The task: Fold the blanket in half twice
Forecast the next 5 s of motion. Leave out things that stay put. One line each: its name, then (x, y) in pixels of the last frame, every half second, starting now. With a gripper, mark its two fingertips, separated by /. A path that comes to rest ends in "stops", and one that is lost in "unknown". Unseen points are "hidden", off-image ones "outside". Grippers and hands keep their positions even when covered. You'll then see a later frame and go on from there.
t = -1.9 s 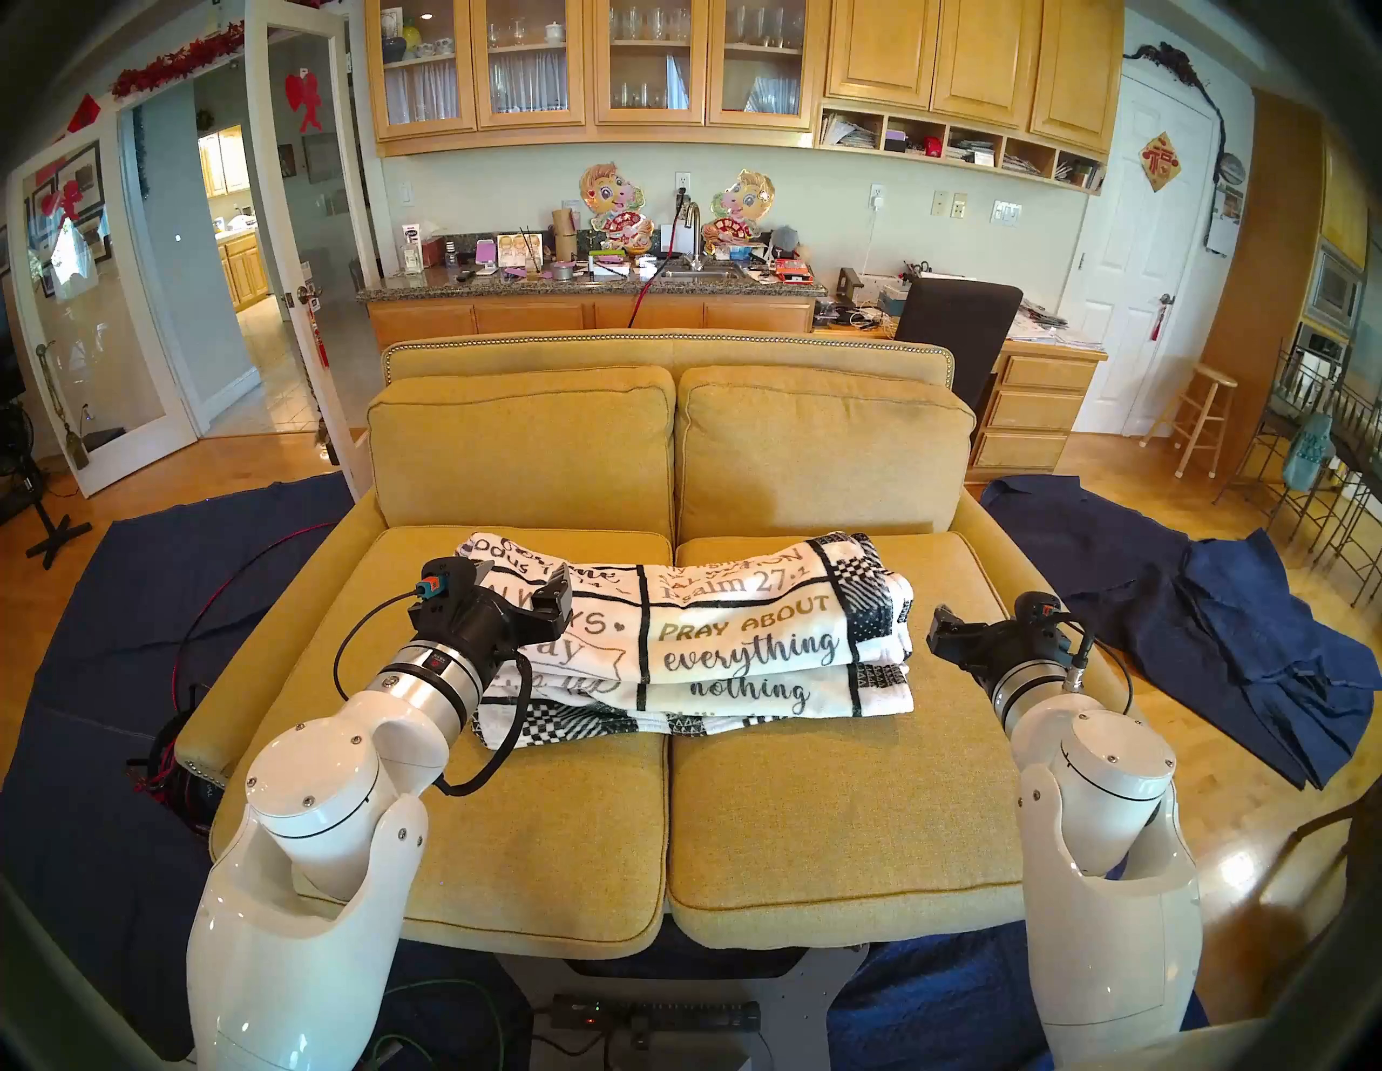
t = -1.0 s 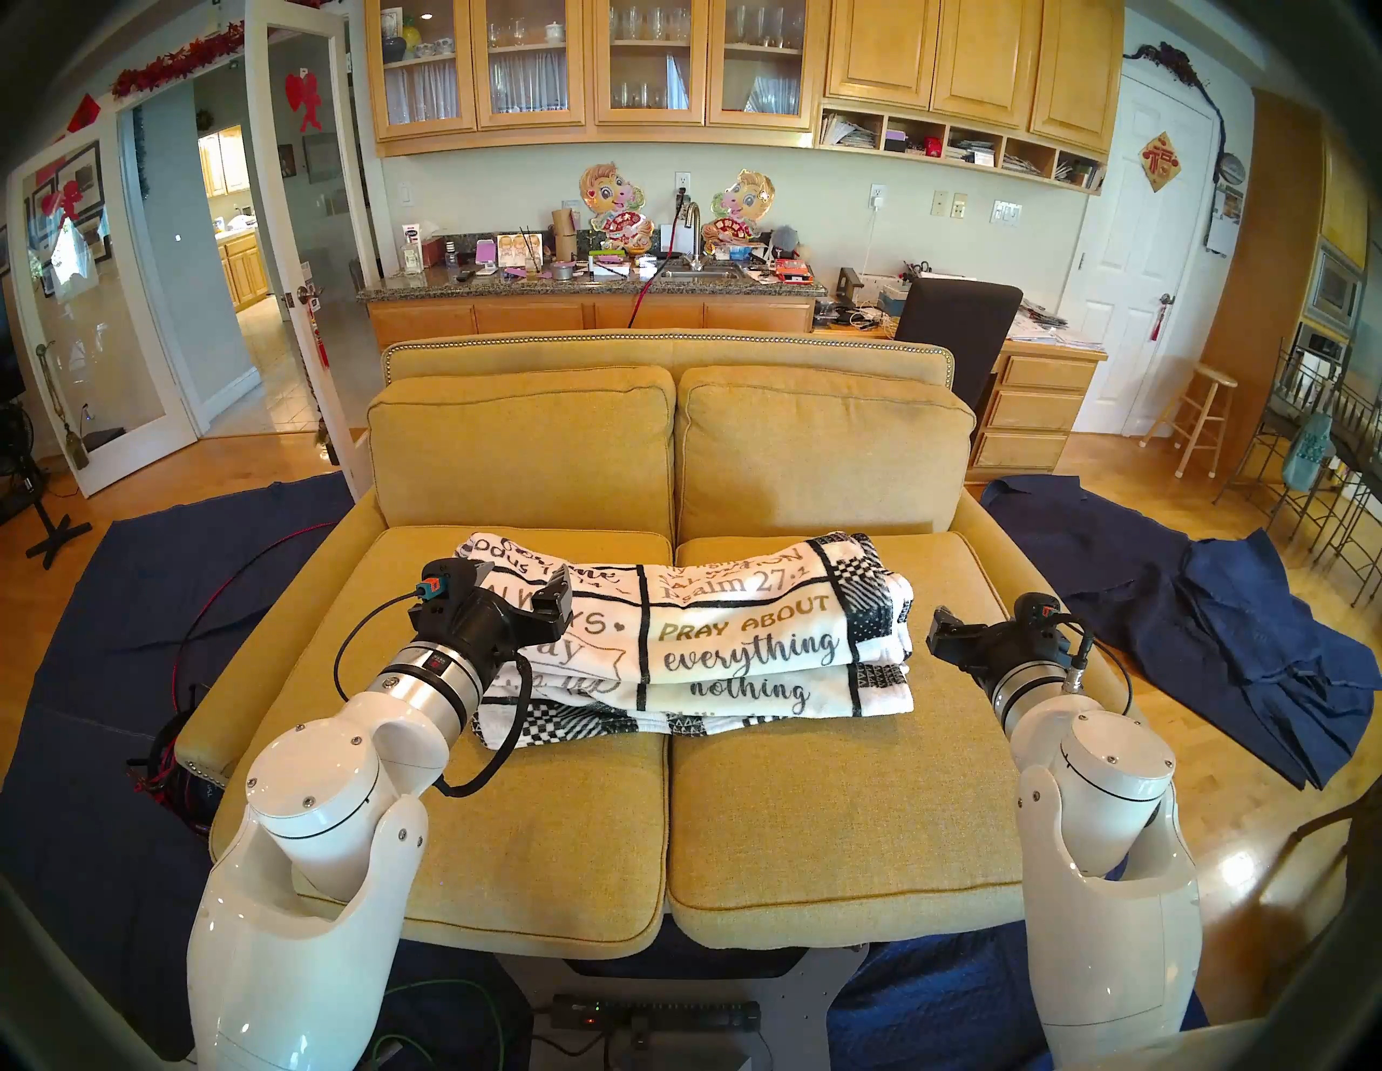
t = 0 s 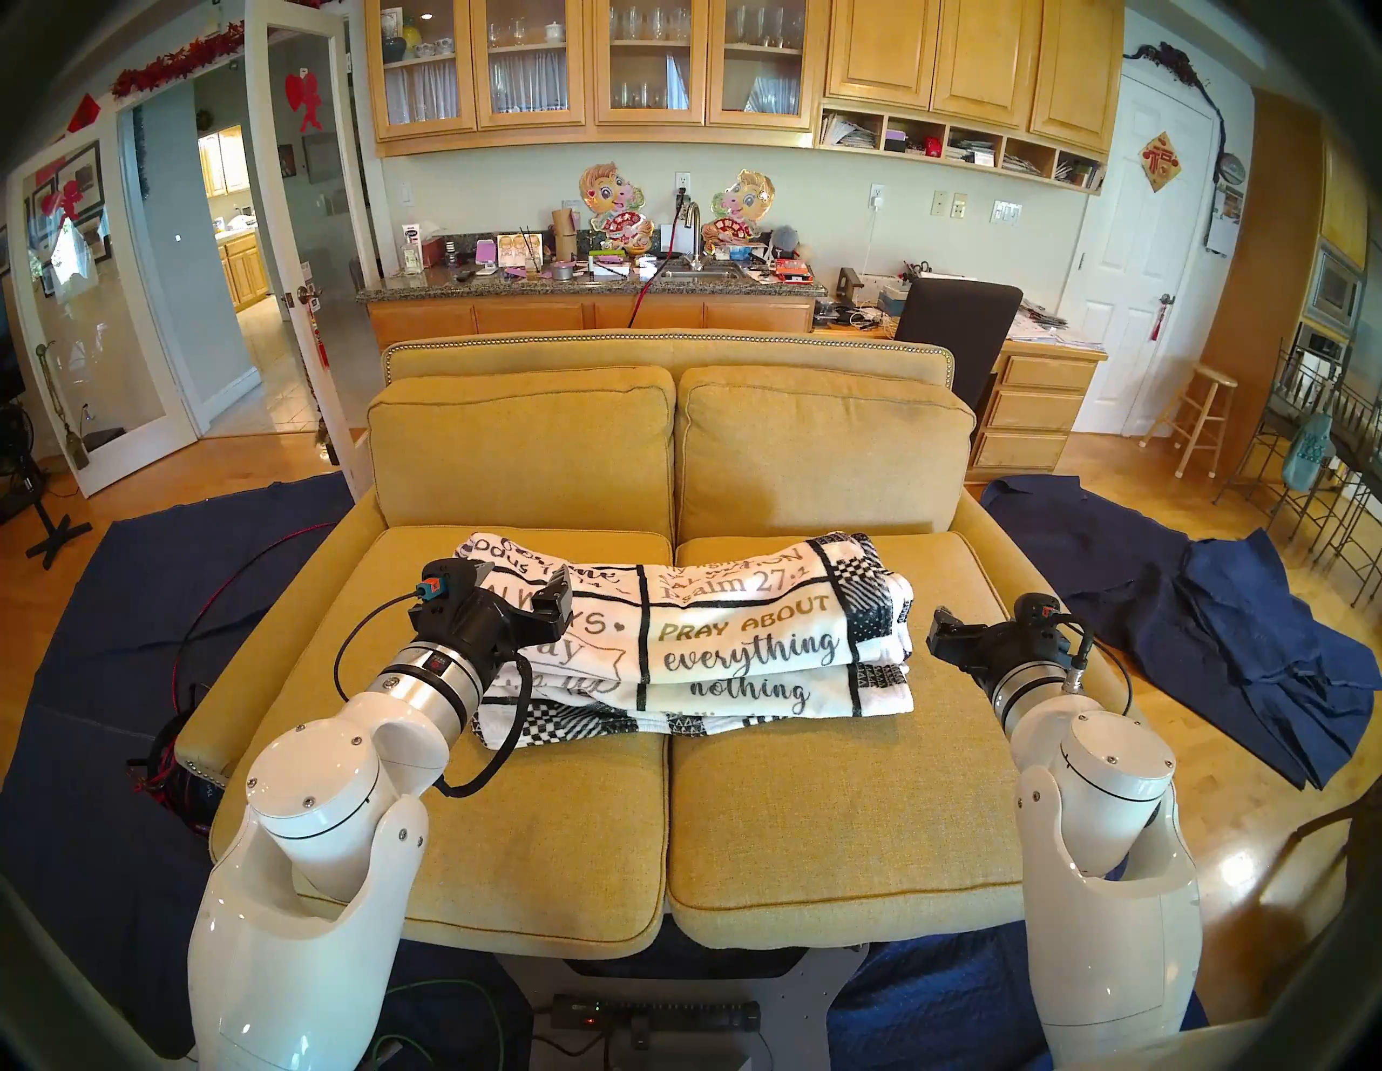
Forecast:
robot's left gripper: (476, 581)/(547, 585) (478, 586)/(549, 590) (453, 577)/(522, 580) (386, 553)/(455, 551) (373, 567)/(435, 561) (390, 582)/(445, 570) (413, 594)/(464, 577) (442, 594)/(489, 573) (458, 612)/(504, 589) (478, 606)/(483, 603) (479, 604)/(484, 601)
robot's right gripper: (1022, 637)/(954, 625) (1018, 638)/(949, 628) (1010, 634)/(942, 625) (997, 635)/(930, 626) (998, 637)/(932, 627) stops

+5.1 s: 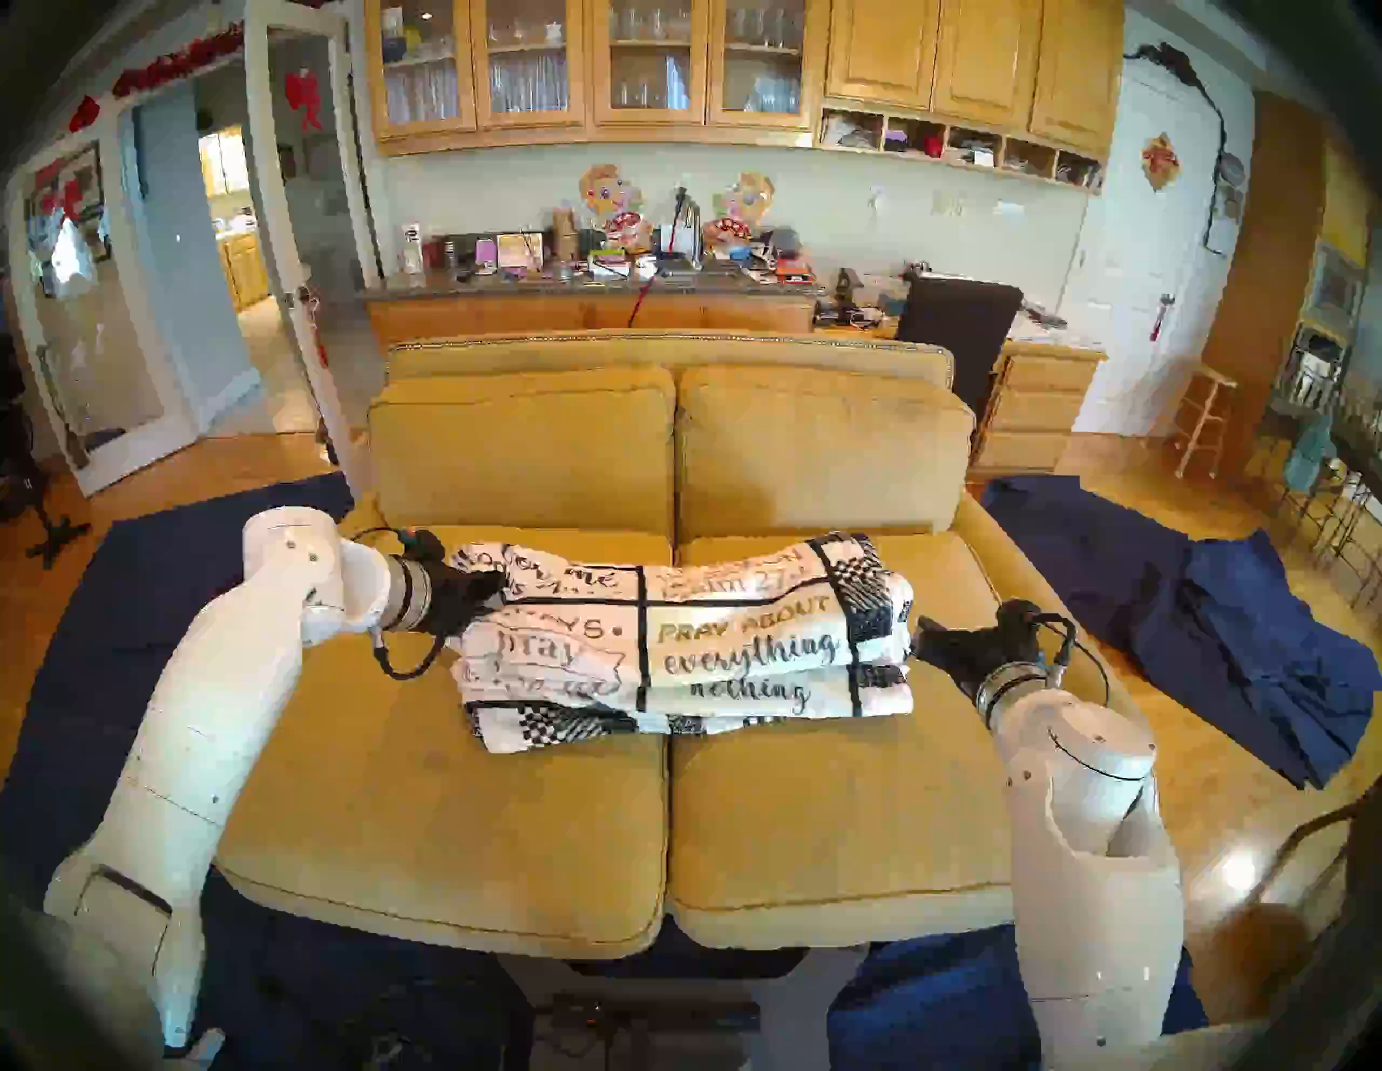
robot's left gripper: (479, 605)/(484, 603) (478, 606)/(484, 604) (478, 606)/(484, 604) (478, 607)/(483, 605) (477, 608)/(483, 606) (477, 609)/(483, 608) (477, 610)/(483, 608) (477, 610)/(483, 608) (478, 609)/(484, 608) (479, 606)/(485, 604) (476, 564)/(481, 562)
robot's right gripper: (999, 648)/(935, 633) (1004, 647)/(942, 629) (1022, 624)/(967, 606) (1015, 616)/(970, 599) (993, 614)/(953, 600) (955, 612)/(919, 598) (909, 616)/(876, 601) (886, 622)/(855, 606) (877, 619)/(848, 603) (864, 610)/(862, 608) (870, 566)/(867, 566)

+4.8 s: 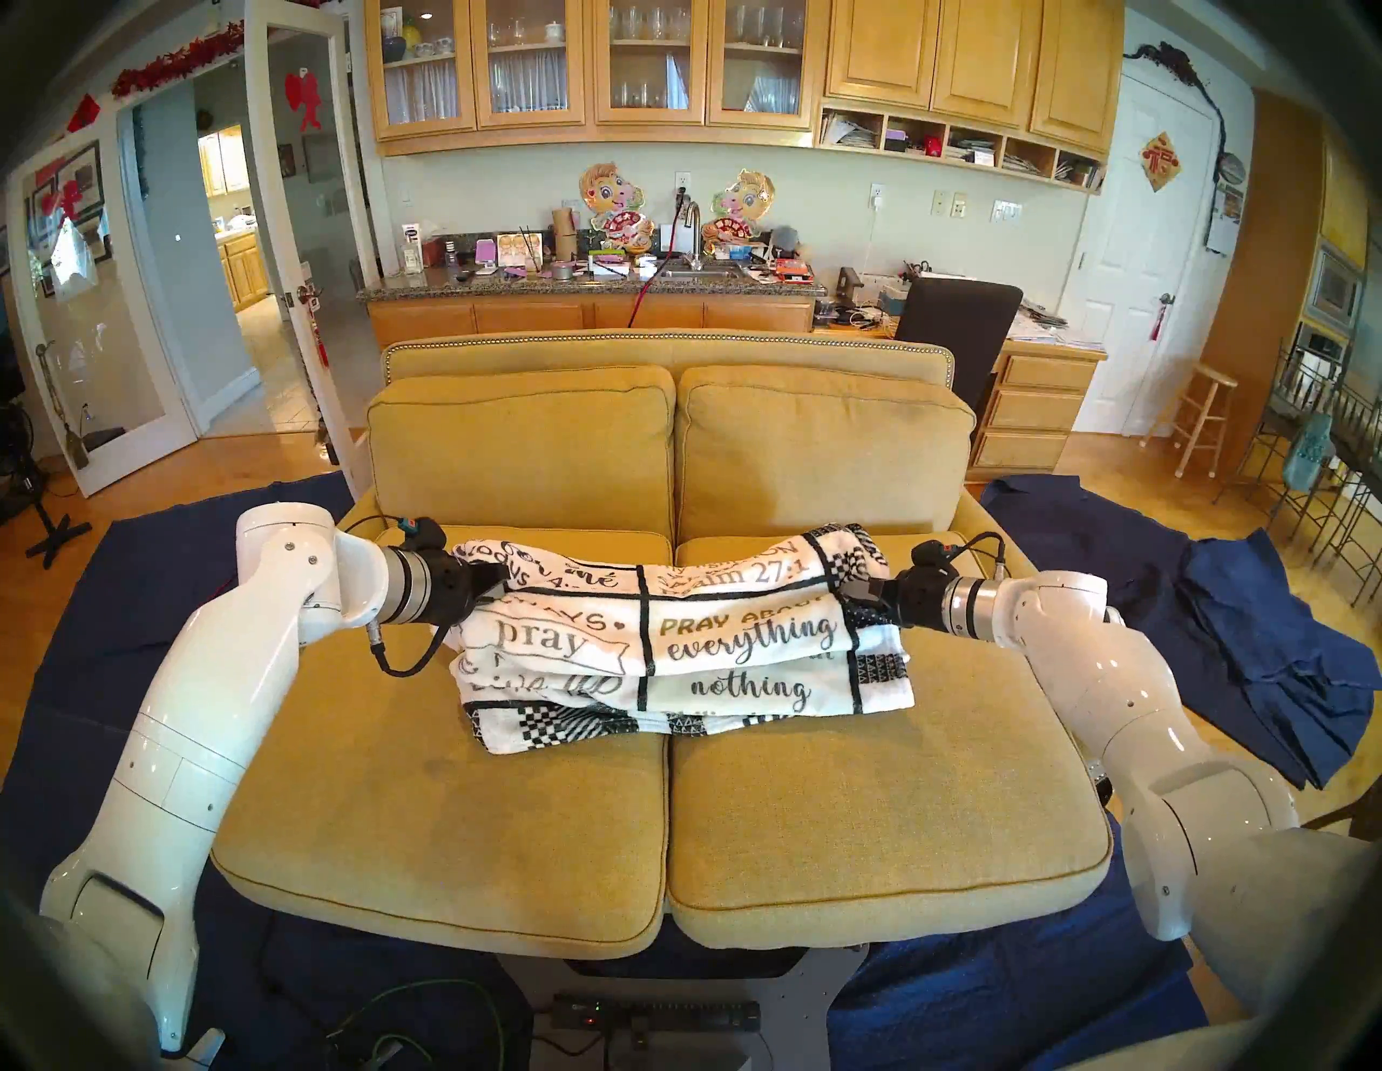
white blanket with printed text: (678, 637) (674, 616) (669, 579) (662, 544) (659, 523) (660, 517) (668, 532) (676, 546) (666, 582) (659, 596) (661, 597)
robot's left gripper: (479, 586)/(485, 584) (463, 527)/(469, 525) (433, 468)/(439, 465) (396, 407)/(402, 404) (375, 378)/(381, 374) (364, 358)/(369, 355) (379, 359)/(385, 356) (398, 389)/(405, 386) (403, 438)/(409, 435) (404, 465)/(410, 462) (410, 460)/(416, 457)
robot's right gripper: (867, 589)/(864, 588) (878, 525)/(876, 525) (901, 471)/(899, 472) (923, 428)/(922, 430) (941, 416)/(940, 419) (969, 396)/(966, 399) (994, 415)/(991, 417) (977, 471)/(974, 473) (944, 516)/(941, 517) (922, 529)/(919, 530) (916, 541)/(913, 543)

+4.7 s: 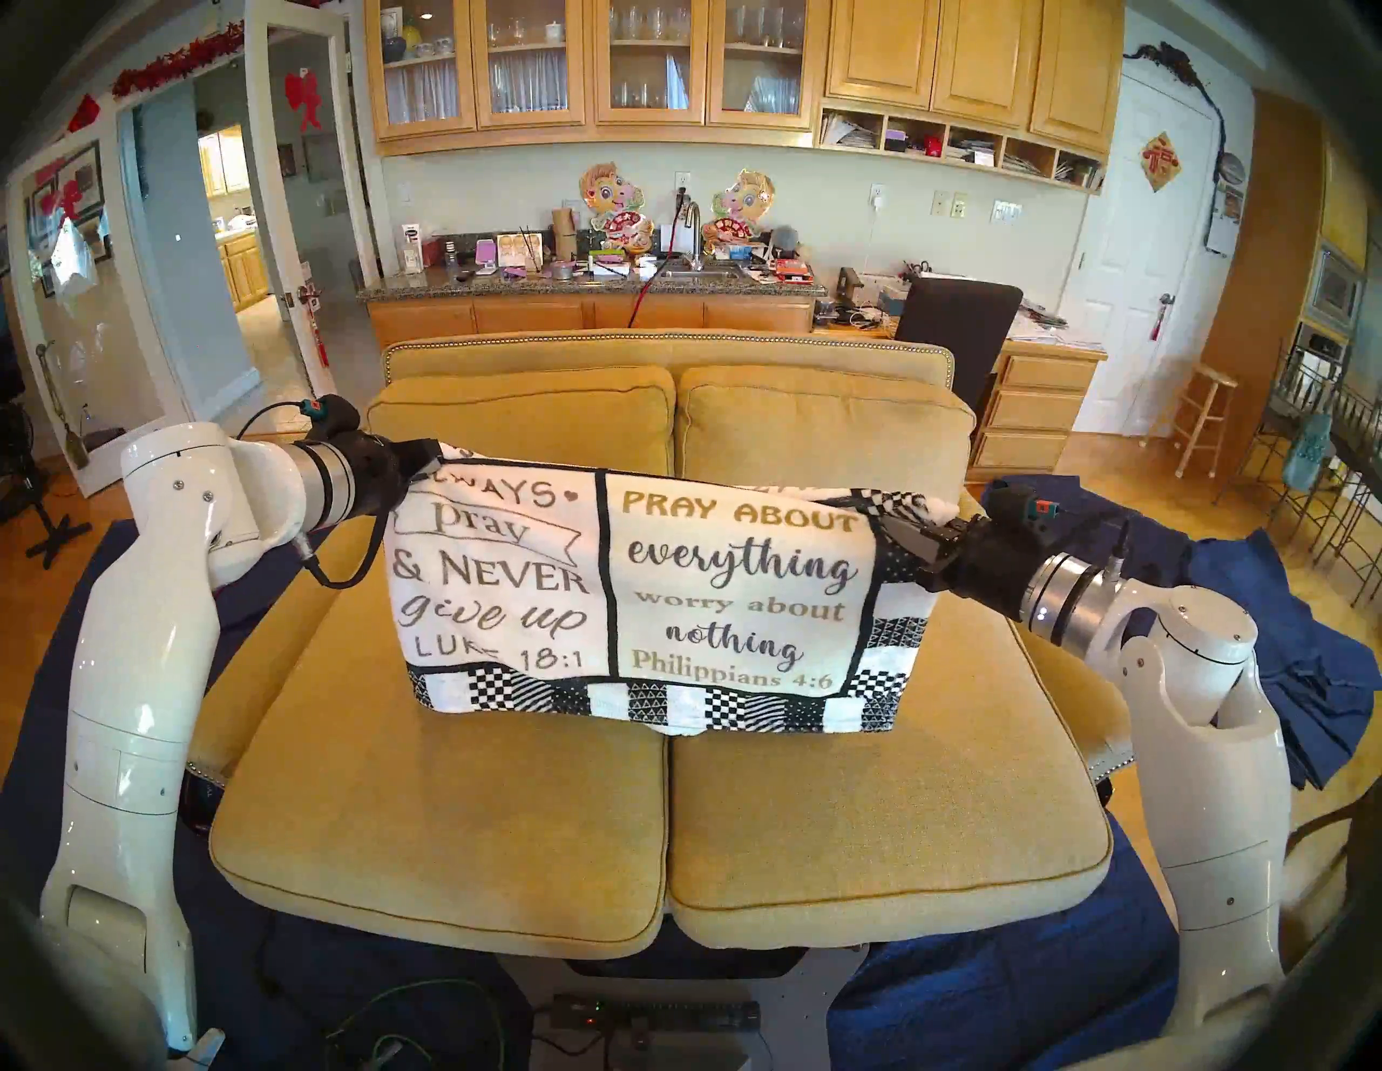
white blanket with printed text: (659, 598) (662, 596) (665, 593) (674, 579) (682, 550) (682, 516) (669, 507) (652, 551) (645, 594) (634, 653) (621, 672)
robot's left gripper: (408, 465)/(414, 462) (414, 465)/(420, 463) (439, 468)/(445, 465) (462, 437)/(467, 434) (463, 406)/(468, 403) (451, 362)/(457, 358) (438, 360)/(443, 356) (419, 421)/(425, 418) (402, 491)/(408, 489) (391, 584)/(397, 582) (366, 636)/(370, 635)
robot's right gripper: (921, 533)/(918, 534) (906, 551)/(902, 552) (905, 539)/(901, 540) (922, 503)/(918, 504) (928, 458)/(924, 459) (935, 411)/(931, 412) (923, 448)/(919, 449) (911, 522)/(907, 523) (904, 570)/(899, 572) (889, 645)/(885, 647) (897, 704)/(894, 706)

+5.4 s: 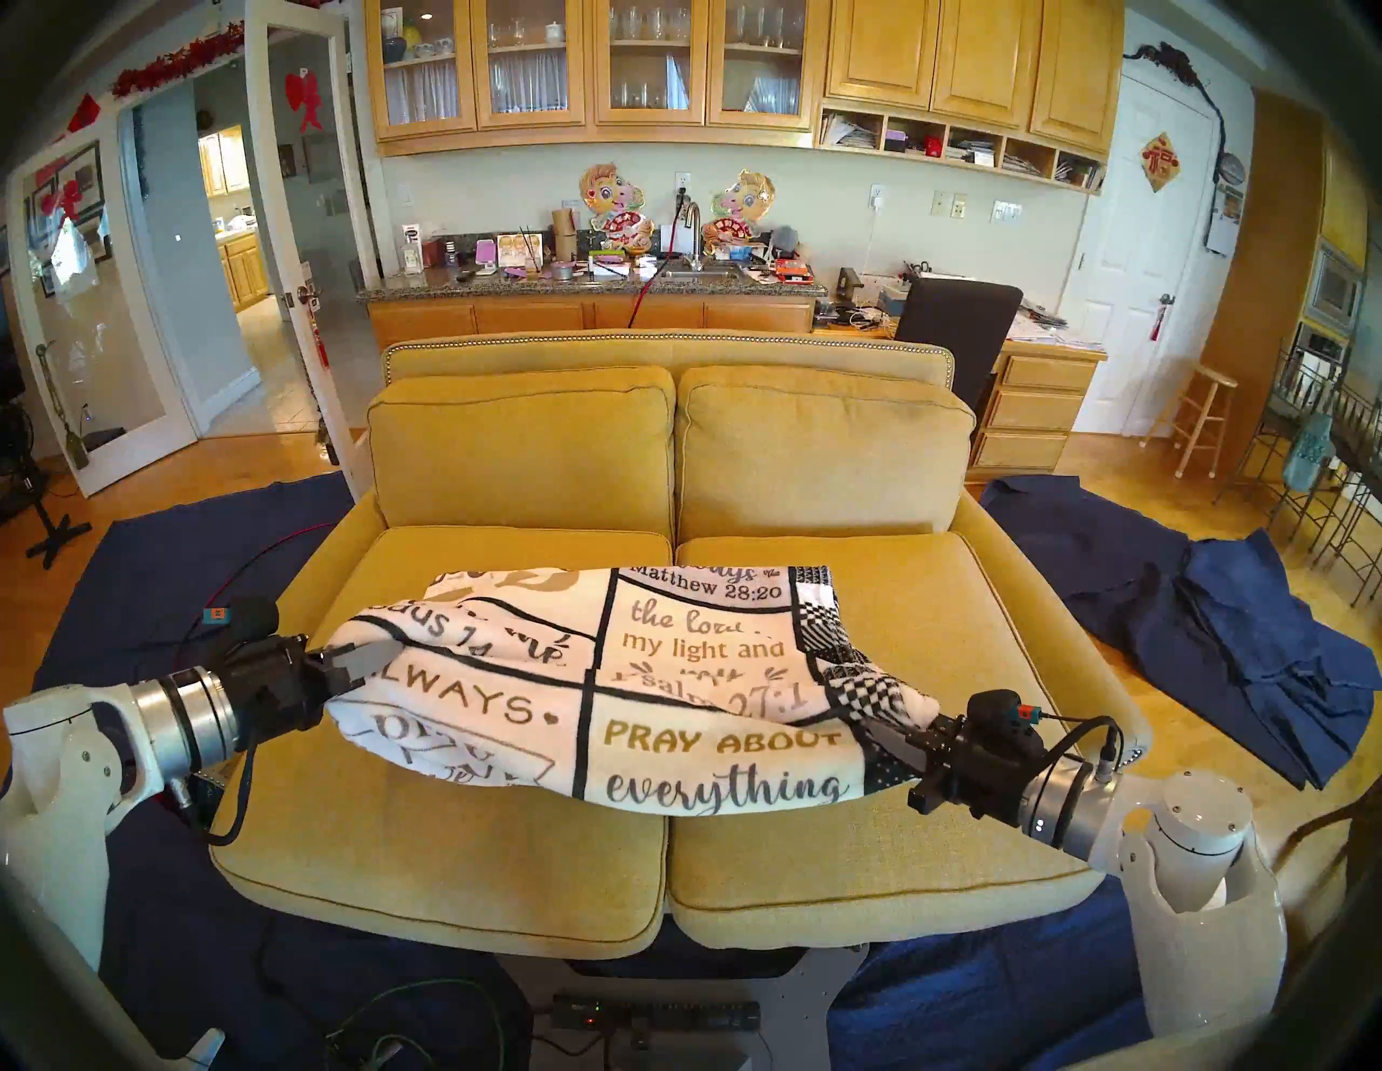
white blanket with printed text: (626, 689) (630, 710) (634, 726) stops
robot's left gripper: (360, 657)/(365, 657) (371, 730)/(375, 733) (371, 738)/(403, 774) (360, 670)/(397, 700) (330, 591)/(373, 604) (357, 656)/(407, 660) (342, 671)/(394, 667) (321, 672)/(373, 658) (347, 693)/(395, 668) (387, 693)/(430, 661) (406, 625)/(409, 623)
robot's right gripper: (905, 741)/(902, 743) (897, 784)/(895, 786) (911, 765)/(890, 780) (954, 693)/(913, 718) (959, 648)/(918, 671) (922, 671)/(884, 681) (913, 669)/(874, 672) (908, 661)/(869, 663) (906, 662)/(868, 663) stops

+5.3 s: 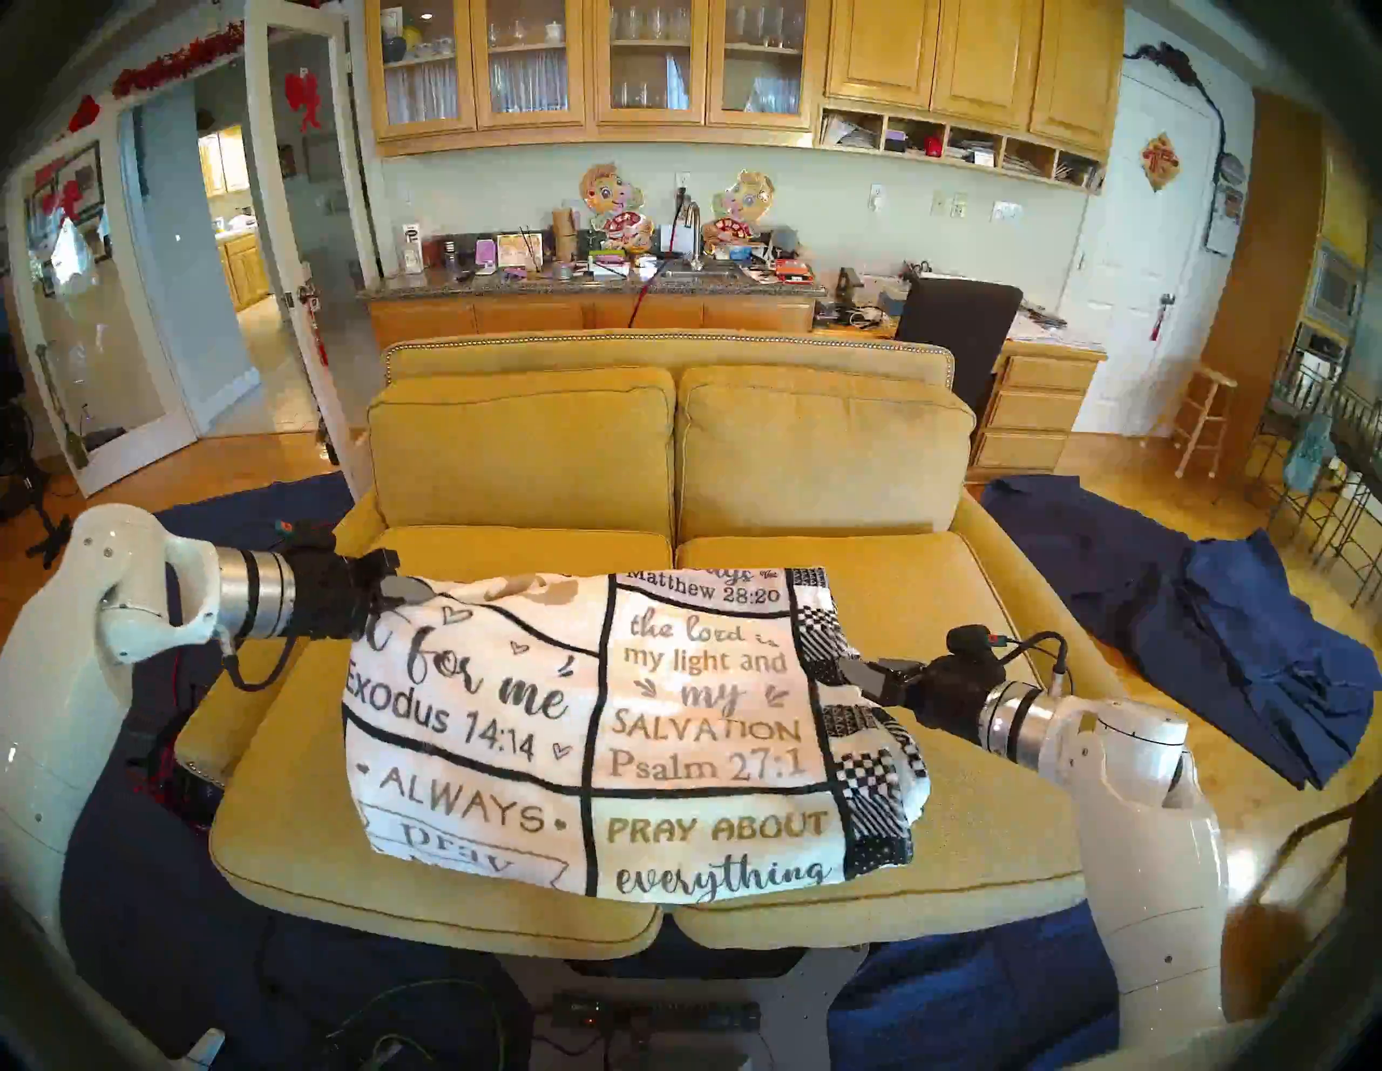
white blanket with printed text: (626, 730) (622, 725) (620, 741) (615, 756) (622, 758) stops
robot's left gripper: (400, 590)/(402, 588) (384, 584)/(387, 582) (359, 651)/(363, 649) (334, 702)/(340, 699) (285, 740)/(345, 717) (248, 628)/(296, 598) (264, 654)/(313, 624) (238, 704)/(291, 680) (279, 678)/(336, 668) (306, 690)/(365, 697) (322, 749)/(380, 768)

